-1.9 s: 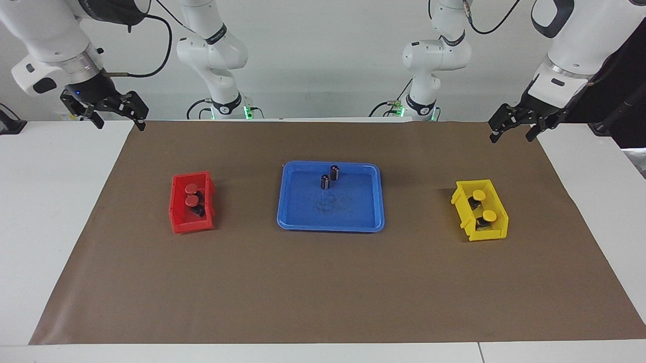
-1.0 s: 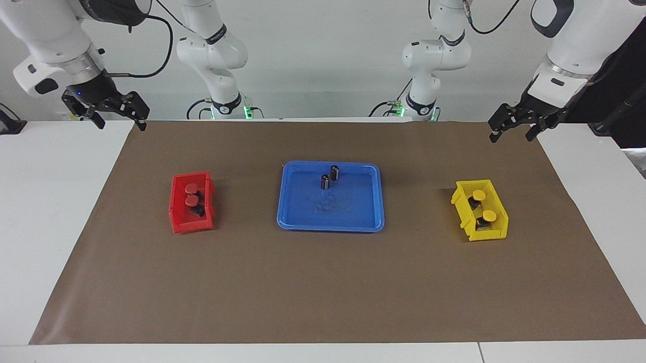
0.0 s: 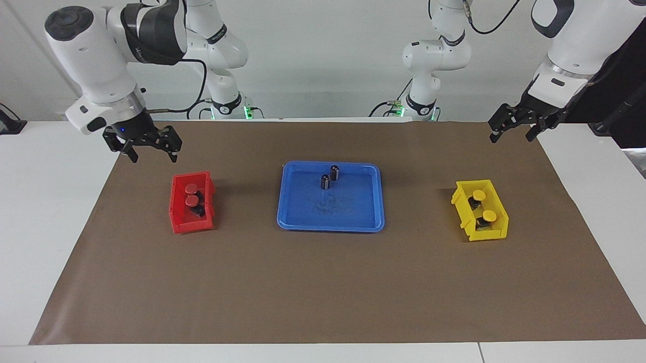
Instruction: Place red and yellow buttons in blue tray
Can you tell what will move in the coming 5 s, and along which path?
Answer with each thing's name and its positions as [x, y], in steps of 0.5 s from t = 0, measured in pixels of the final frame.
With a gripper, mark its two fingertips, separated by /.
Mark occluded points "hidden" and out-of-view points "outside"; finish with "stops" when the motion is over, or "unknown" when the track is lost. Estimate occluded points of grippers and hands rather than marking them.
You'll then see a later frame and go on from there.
red push button: [195, 205] [195, 205] [195, 205] [195, 205] [195, 205] [195, 205] [201, 201] [239, 196] [291, 195] [310, 199] [324, 202]
robot's right gripper: [139, 162]/[175, 162] [161, 193]/[190, 192] [174, 204]/[197, 203] [179, 204]/[200, 203] [182, 205]/[201, 204] [187, 205]/[199, 204] [186, 198]/[200, 196] [234, 193]/[248, 192] [297, 196]/[310, 196] [315, 202]/[330, 203] [270, 208]/[295, 209]

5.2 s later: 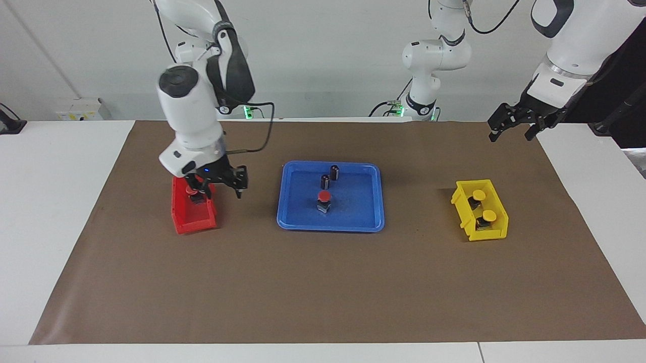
red push button: [195, 194] [195, 194] [195, 194] [195, 194] [195, 194] [211, 189] [238, 184] [255, 188] [255, 190] [264, 191] [282, 195]
yellow push button: [487, 219] [487, 219] [487, 219] [487, 219] [487, 219] [460, 212] [414, 202] [367, 199] [350, 198] stops
robot's left gripper: [495, 139]/[528, 138] [489, 167]/[520, 166] [493, 208]/[517, 206] [482, 216]/[504, 214] [481, 217]/[495, 216] [490, 208]/[502, 207] [407, 199]/[420, 196] [357, 194]/[369, 192] [344, 194]/[356, 193] [366, 180]/[395, 175] [460, 186]/[489, 183]
robot's right gripper: [211, 197]/[238, 196] [174, 183]/[195, 181] [177, 191]/[198, 188] [181, 193]/[201, 190] [186, 193]/[200, 191] [181, 184]/[194, 182] [233, 181]/[247, 180] [244, 186]/[258, 185] [246, 188]/[260, 187] [256, 188]/[269, 188] [274, 193]/[287, 193]

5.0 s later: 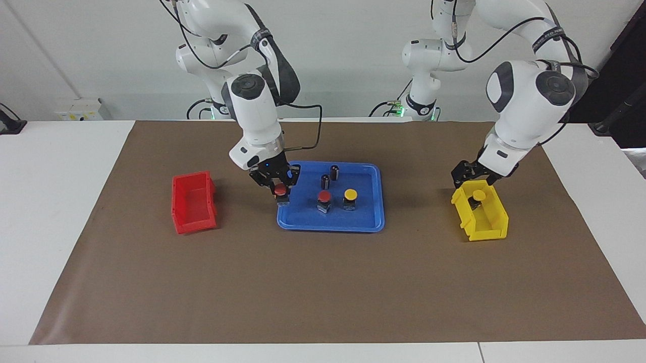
red push button: [282, 195] [294, 198] stops
yellow push button: [476, 200] [476, 200] [476, 200] [476, 200] [476, 196] [476, 187] [410, 186] [380, 192] [374, 196] stops
robot's left gripper: [459, 186]/[489, 183] [474, 196]/[496, 194] [474, 196]/[493, 194] [475, 199]/[494, 198] [474, 200]/[488, 199] [478, 189]/[491, 188] [405, 183]/[418, 181] [374, 190]/[386, 187] [370, 198]/[381, 195] [369, 199]/[381, 196] [366, 198]/[387, 193]
robot's right gripper: [274, 193]/[287, 193] [292, 199]/[304, 199] [262, 193]/[292, 195] [179, 157]/[213, 163] [115, 132]/[151, 135] [105, 134]/[140, 137] [106, 134]/[141, 137] [109, 135]/[145, 137] stops

